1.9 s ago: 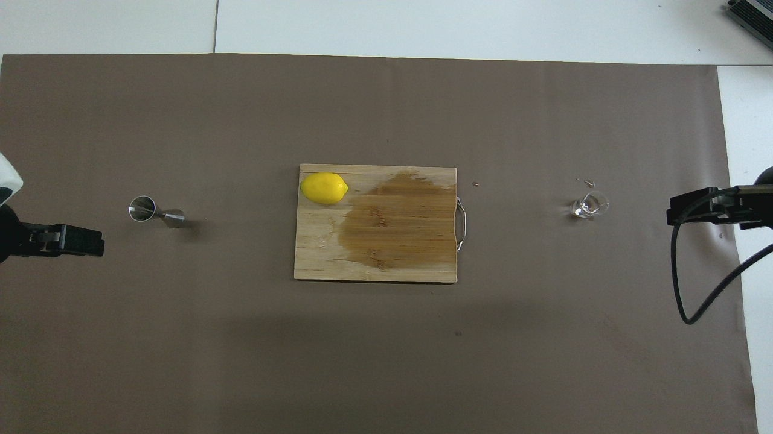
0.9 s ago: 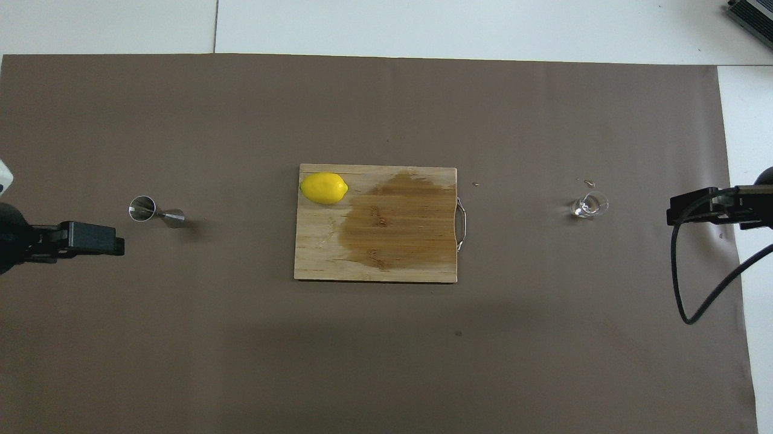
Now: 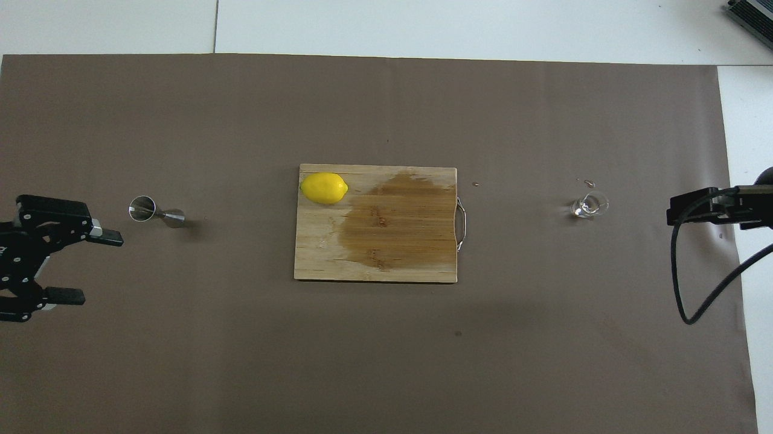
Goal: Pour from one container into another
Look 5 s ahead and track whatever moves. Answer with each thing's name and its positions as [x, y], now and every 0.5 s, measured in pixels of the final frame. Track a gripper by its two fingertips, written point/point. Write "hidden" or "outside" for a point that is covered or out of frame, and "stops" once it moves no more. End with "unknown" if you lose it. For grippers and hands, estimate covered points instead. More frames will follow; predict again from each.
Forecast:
robot's left gripper: [115, 216]/[95, 285] [104, 183]/[95, 249] [106, 166]/[104, 227] [106, 168]/[104, 221] [119, 169]/[119, 220] [136, 181]/[135, 229] [148, 190]/[147, 236] [146, 193]/[144, 240] [146, 190]/[145, 236] stops

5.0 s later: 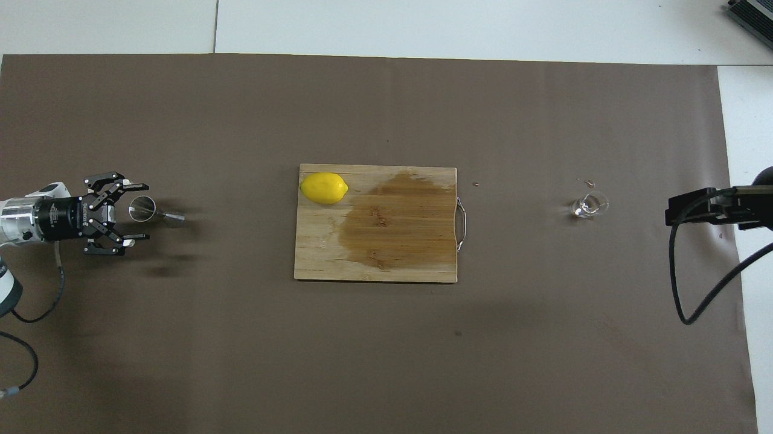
steel jigger: [157, 212] [157, 212] [157, 212] [157, 212] [157, 212] [157, 212] [155, 211] [155, 211] [168, 183] [220, 156] [266, 154]
robot's left gripper: [145, 187]/[145, 233] [147, 186]/[149, 231] [149, 186]/[150, 231] [146, 185]/[148, 230] [149, 186]/[151, 228] [151, 189]/[153, 224] [153, 193]/[154, 217] [155, 191]/[155, 216] [169, 164]/[168, 190] [226, 135]/[225, 164] [319, 140]/[318, 169]
robot's right gripper: [740, 220]/[671, 217] [740, 221]/[671, 217] [741, 218]/[672, 212] [750, 219]/[682, 208] [750, 219]/[683, 208] [763, 219]/[695, 206] [759, 220]/[692, 208] [756, 223]/[690, 211] [757, 225]/[690, 213] [757, 225]/[690, 214] [752, 224]/[694, 229]

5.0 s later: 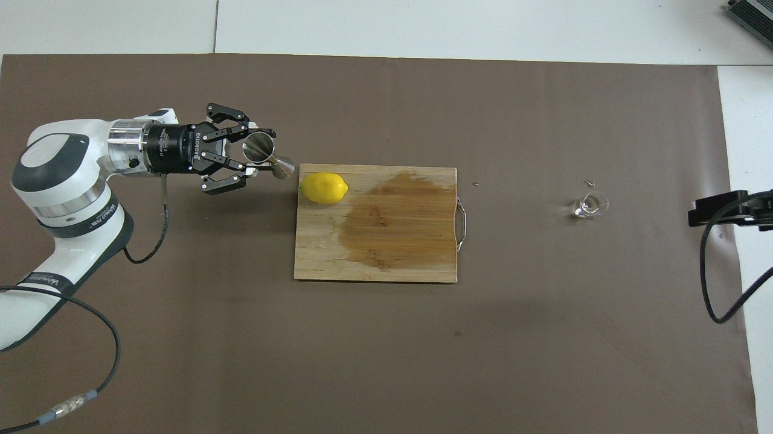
steel jigger: [267, 154] [323, 163] [380, 191] [382, 197] stops
robot's left gripper: [320, 140]/[319, 169] [380, 155]/[381, 182] [390, 174]/[390, 200] [391, 181]/[391, 207] [389, 182]/[389, 207] [386, 181]/[387, 206] [387, 183]/[388, 208] [386, 182]/[387, 209] [379, 173]/[380, 219] [350, 158]/[351, 204] [285, 136]/[280, 187]
robot's right gripper: [752, 224]/[694, 229] [723, 198]/[683, 221] [676, 177]/[654, 208] [645, 172]/[632, 208] [635, 180]/[629, 220] [616, 179]/[611, 219] [603, 182]/[599, 221] [598, 180]/[593, 219] [589, 176]/[584, 213] stops

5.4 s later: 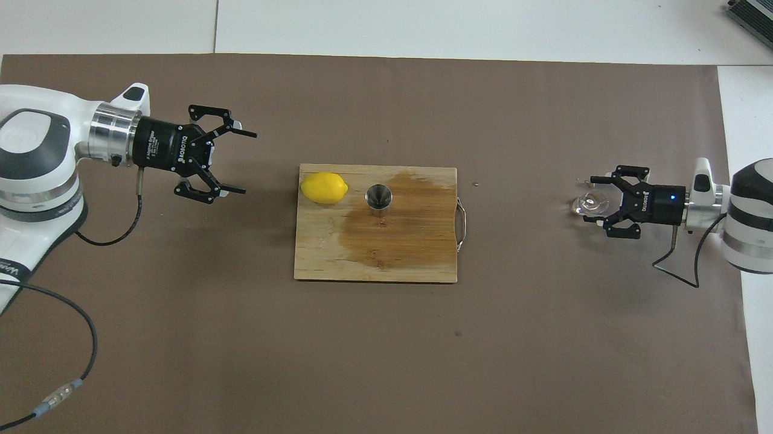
small clear glass: [589, 206] [589, 206] [589, 205] [590, 203] [591, 203] [597, 192] [563, 171] [486, 162] [461, 168] [435, 176] [419, 184]
robot's left gripper: [227, 140]/[210, 189] [169, 166]/[130, 193] [131, 165]/[73, 162] [143, 155]/[81, 144] [147, 159]/[85, 148] [145, 185]/[83, 176] [109, 214]/[45, 210] [100, 220]/[35, 215] stops
robot's right gripper: [588, 181]/[582, 215] [585, 184]/[580, 213] [583, 185]/[579, 215] [585, 187]/[581, 215] [584, 189]/[581, 208] [596, 164]/[591, 185] [554, 148]/[549, 172] [473, 153]/[468, 177] [436, 168]/[431, 191] [420, 172]/[415, 196] [416, 180]/[410, 203]

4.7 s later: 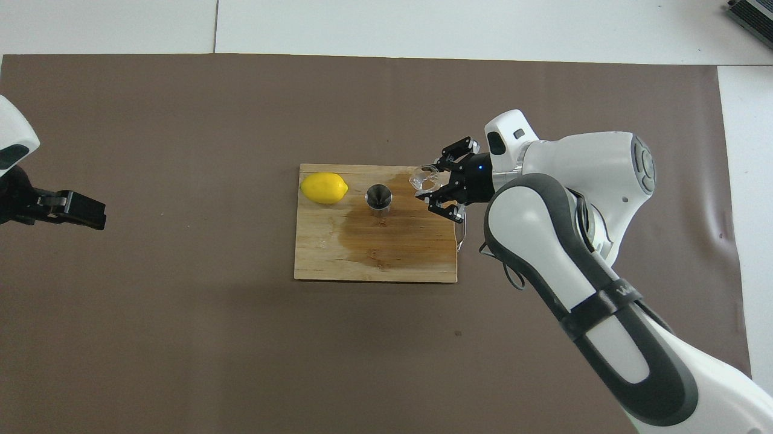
small clear glass: [424, 181] [416, 187] [407, 192] [407, 193] [404, 187] [401, 183] [392, 189] [388, 193] stops
robot's right gripper: [417, 178]/[411, 201] [412, 184]/[406, 207] [410, 186]/[403, 209] [411, 185]/[404, 208] [409, 177]/[402, 200] [403, 176]/[396, 198] [403, 183]/[397, 206] [395, 189]/[389, 212] stops

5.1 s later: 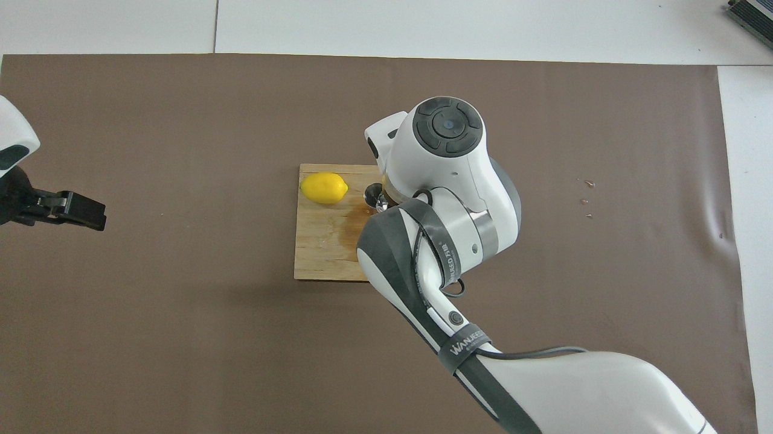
small clear glass: [386, 199] [390, 199] [390, 199] [385, 203] hidden [384, 200] [387, 200] [386, 199] [397, 187] [483, 149] [604, 124]
robot's right gripper: [397, 194]/[391, 217] [401, 193]/[395, 216] [400, 194]/[393, 217] [394, 195]/[387, 218] [392, 196]/[384, 219] [402, 190]/[393, 213] [401, 190]/[393, 213] [405, 189]/[396, 212] [407, 178]/[398, 201] [520, 111]/[509, 133] [635, 119]/[626, 140]

